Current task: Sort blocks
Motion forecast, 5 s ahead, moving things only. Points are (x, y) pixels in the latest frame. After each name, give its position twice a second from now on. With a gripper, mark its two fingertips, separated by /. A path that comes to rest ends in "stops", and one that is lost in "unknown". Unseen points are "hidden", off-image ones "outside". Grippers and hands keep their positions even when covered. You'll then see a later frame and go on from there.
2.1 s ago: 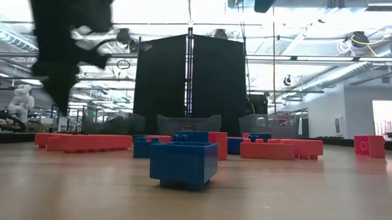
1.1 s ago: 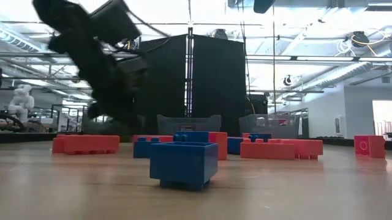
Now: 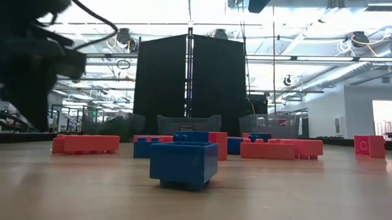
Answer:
blue square block: (184, 166) (184, 166) (184, 166) (184, 166) (187, 156) (176, 159) (163, 130) (151, 16) (172, 47) (188, 89) hidden
long orange block: (92, 144) (104, 146) (116, 148) stops
blue square block: (148, 148) (152, 148) (157, 149) (157, 149) (157, 149) hidden hidden (157, 149) stops
robot's left gripper: (47, 130)/(47, 130) (144, 139)/(144, 139) (146, 29)/(146, 29) outside outside outside outside outside outside outside outside
robot's right gripper: (237, 15)/(247, 33) (238, 15)/(247, 33) (210, 14)/(226, 31) (123, 50)/(169, 76) (131, 179)/(184, 164) (145, 198)/(173, 185) (152, 181)/(163, 178) (140, 25)/(149, 33) (170, 64)/(174, 64) (191, 93)/(195, 94) (183, 113)/(195, 115)

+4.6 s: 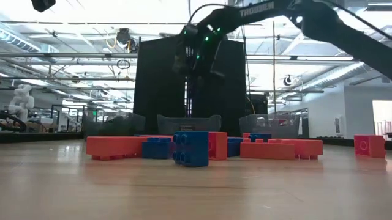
blue block: (146, 139) (146, 139) (146, 139) (146, 139) hidden hidden (157, 64) (176, 82) (186, 112) hidden hidden
robot's left gripper: outside outside outside (81, 0)/(81, 0) (81, 0)/(81, 0) (81, 0)/(81, 0) (81, 0)/(81, 0) (84, 2)/(84, 2) outside outside outside
robot's right gripper: (191, 99)/(195, 100) (182, 111)/(195, 113) (136, 72)/(142, 77) (132, 124)/(139, 123) (143, 144)/(148, 141) (146, 140)/(148, 140) (151, 68)/(154, 69) (173, 85)/(177, 86) (179, 111)/(185, 112) (176, 88)/(186, 93) (193, 70)/(196, 78)

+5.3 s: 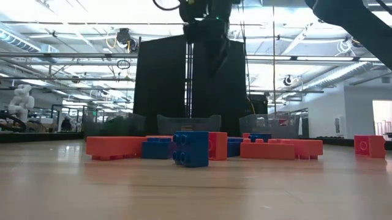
robot's right gripper: (209, 77)/(211, 83) (218, 68)/(221, 76) (235, 82)/(247, 89) (220, 123)/(234, 126) (221, 132)/(237, 133) (214, 147)/(231, 147) (227, 135)/(242, 133) (218, 132)/(233, 132) (222, 154)/(234, 152) (199, 118)/(205, 119) (203, 101)/(209, 102)

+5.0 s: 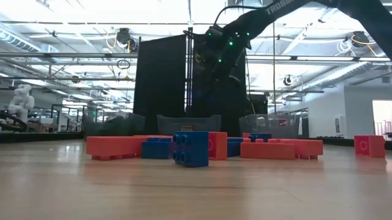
robot's right gripper: (203, 101)/(209, 102) (199, 100)/(209, 103) (183, 100)/(181, 104) (174, 140)/(173, 139) (181, 153)/(179, 151) (164, 108)/(165, 108) (185, 111)/(188, 112) (185, 105)/(192, 110) (203, 122)/(196, 127) (203, 144)/(201, 145) (180, 111)/(180, 111)

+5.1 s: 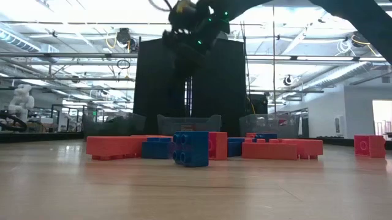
blue block: (178, 89) (180, 102) hidden hidden hidden hidden hidden hidden hidden hidden hidden
blue block: hidden hidden hidden hidden hidden (159, 86) (180, 102) hidden hidden hidden hidden
robot's right gripper: (170, 96)/(170, 96) (176, 98)/(178, 98) (174, 99)/(180, 102) (206, 111)/(197, 117) (206, 152)/(200, 152) (170, 111)/(170, 111) (179, 102)/(181, 102) (186, 107)/(191, 110) (240, 122)/(231, 129) (254, 135)/(252, 137) (251, 148)/(255, 148)

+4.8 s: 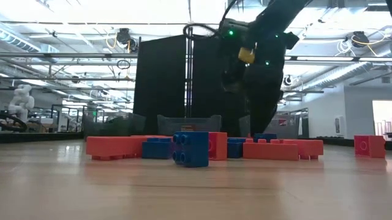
long orange block: hidden (269, 138) (236, 134) (201, 91) (246, 105) (268, 119) hidden hidden hidden hidden hidden
small orange block: hidden hidden (292, 142) (292, 142) (292, 142) (292, 142) (292, 142) (292, 142) (292, 142) (289, 137) (277, 116)
robot's right gripper: (250, 144)/(251, 146) (256, 148)/(257, 148) (243, 137)/(243, 137) (210, 95)/(210, 95) (260, 99)/(260, 99) (271, 119)/(271, 119) (266, 107)/(268, 108) (286, 88)/(286, 92) (290, 123)/(290, 126) (289, 146)/(288, 144) (286, 151)/(287, 149)

